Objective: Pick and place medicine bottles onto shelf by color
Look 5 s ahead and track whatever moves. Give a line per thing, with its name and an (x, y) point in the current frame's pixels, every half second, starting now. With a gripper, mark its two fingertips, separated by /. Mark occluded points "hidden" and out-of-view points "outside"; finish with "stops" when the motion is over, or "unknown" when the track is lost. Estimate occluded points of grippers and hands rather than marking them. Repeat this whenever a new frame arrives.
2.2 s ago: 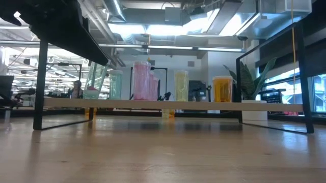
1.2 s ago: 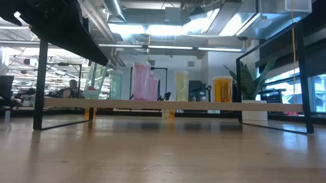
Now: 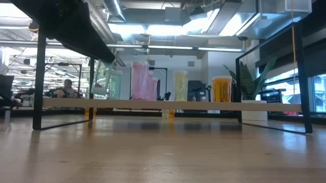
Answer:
robot's left gripper: (112, 62)/(114, 61) (111, 67)/(112, 66) (111, 68)/(113, 66) (112, 62)/(115, 59) (119, 38)/(122, 31) outside outside (88, 18)/(93, 14) (87, 26)/(93, 24) (81, 28)/(88, 26) (76, 31)/(81, 30)
robot's right gripper: outside outside outside outside outside outside outside outside outside (149, 18)/(159, 28) (148, 29)/(161, 38)

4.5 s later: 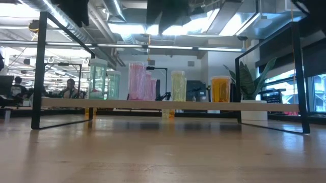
yellow pill bottle: (166, 109) (166, 109) (166, 109) (166, 109) (166, 109) (166, 109) (165, 109) (165, 109) (165, 106) (163, 98) (165, 80)
robot's left gripper: (81, 28)/(88, 26) (76, 31)/(81, 30) (73, 37)/(78, 38) (71, 34)/(76, 33) stops
robot's right gripper: (149, 18)/(159, 28) (148, 29)/(161, 38) (148, 46)/(162, 52) (151, 69)/(165, 72) (155, 90)/(169, 91) (157, 95)/(171, 96) (159, 98)/(172, 98) (158, 104)/(171, 104) (161, 104)/(168, 104) (160, 101)/(167, 101) (159, 77)/(165, 77)

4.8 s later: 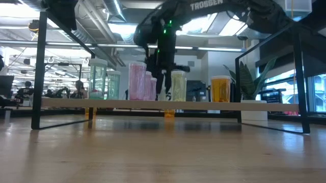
yellow pill bottle: (162, 93) (169, 60) (175, 28) (172, 23) (167, 40) (172, 51) (181, 51) (194, 50) (200, 61) (188, 70) (179, 79)
robot's right gripper: (159, 91)/(165, 91) (162, 50)/(168, 52) (177, 1)/(181, 9) (175, 9)/(179, 18) (164, 22)/(170, 30) (183, 40)/(187, 43) (178, 43)/(181, 46) (194, 31)/(195, 34) (194, 45)/(197, 49) (181, 58)/(184, 63) (179, 65)/(182, 69)

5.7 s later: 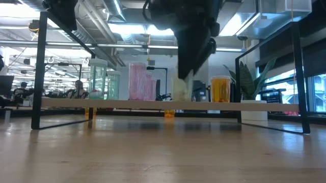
robot's left gripper: (71, 32)/(75, 31) (71, 32)/(75, 31) (70, 33)/(74, 31) (75, 36)/(80, 35) (90, 59)/(97, 58) (88, 80)/(95, 79) (87, 81)/(95, 81) (86, 81)/(93, 81) (87, 81)/(94, 81) (89, 87)/(98, 87) (82, 93)/(96, 95)
robot's right gripper: (182, 72)/(186, 75) (179, 69)/(186, 75) (173, 40)/(181, 49) (166, 1)/(175, 10) outside/(177, 4) (180, 23)/(183, 28) (179, 32)/(184, 34) (171, 29)/(178, 33) (161, 25)/(169, 29) (157, 22)/(165, 27) (157, 22)/(165, 27)

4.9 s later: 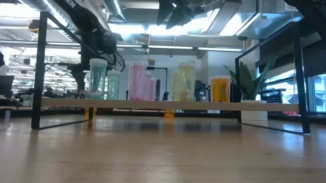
orange pill bottle: (91, 108) (91, 108) (91, 108) (91, 108) (91, 108) (91, 108) (90, 107) (88, 104) (85, 82) (85, 63) (68, 59)
robot's left gripper: (82, 90)/(97, 92) (86, 98)/(100, 100) (86, 102)/(101, 104) (87, 101)/(100, 104) (86, 104)/(100, 108) (86, 104)/(97, 107) (88, 104)/(95, 106) (87, 104)/(93, 106) (85, 82)/(92, 83) (86, 61)/(91, 61) (73, 59)/(77, 58)
robot's right gripper: (157, 22)/(165, 27) (157, 22)/(165, 27) (156, 22)/(165, 27) (156, 22)/(165, 27) (156, 22)/(165, 27) (156, 22)/(165, 27) (156, 22)/(165, 27) (156, 22)/(165, 27) (153, 19)/(160, 23) outside/(155, 1) outside

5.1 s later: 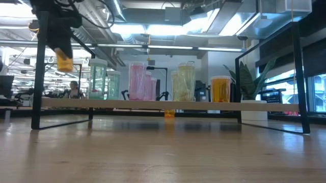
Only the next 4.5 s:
orange pill bottle: (64, 59) (48, 52) (35, 47) hidden hidden hidden hidden (1, 10) (33, 24) (66, 39)
robot's left gripper: (67, 60)/(72, 59) (58, 58)/(61, 54) (37, 49)/(35, 41) outside outside outside outside outside (68, 4)/outside (92, 52)/(66, 43)

